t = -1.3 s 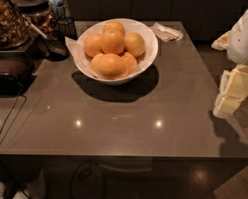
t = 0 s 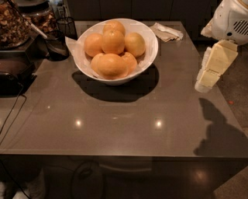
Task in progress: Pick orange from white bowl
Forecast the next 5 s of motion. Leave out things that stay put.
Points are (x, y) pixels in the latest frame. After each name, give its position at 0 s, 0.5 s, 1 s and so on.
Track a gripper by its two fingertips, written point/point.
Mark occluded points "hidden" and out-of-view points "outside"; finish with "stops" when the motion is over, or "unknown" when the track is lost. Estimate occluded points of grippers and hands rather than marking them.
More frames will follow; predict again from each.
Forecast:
robot gripper with yellow fingers: (201, 90)/(202, 33) (178, 69)/(185, 21) (161, 59)/(171, 16) (148, 54)/(159, 15) (129, 50)/(143, 16) (125, 49)/(140, 16) (118, 48)/(134, 18) (109, 48)/(128, 20) (106, 47)/(127, 23) (105, 48)/(125, 27) (103, 50)/(123, 31)

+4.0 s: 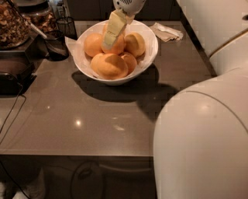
orange: (113, 42) (113, 42) (113, 42) (113, 42) (113, 42) (113, 42) (112, 42) (117, 41) (118, 40) (118, 38) (119, 40)
robot gripper with yellow fingers: (106, 47)/(127, 23) (105, 48)/(125, 27) (103, 50)/(123, 31) (101, 52)/(121, 34) (100, 54)/(121, 37) (103, 52)/(119, 38) (103, 51)/(118, 38) (109, 49)/(122, 35) (110, 49)/(122, 33) (109, 48)/(121, 31) (111, 53)/(121, 32)

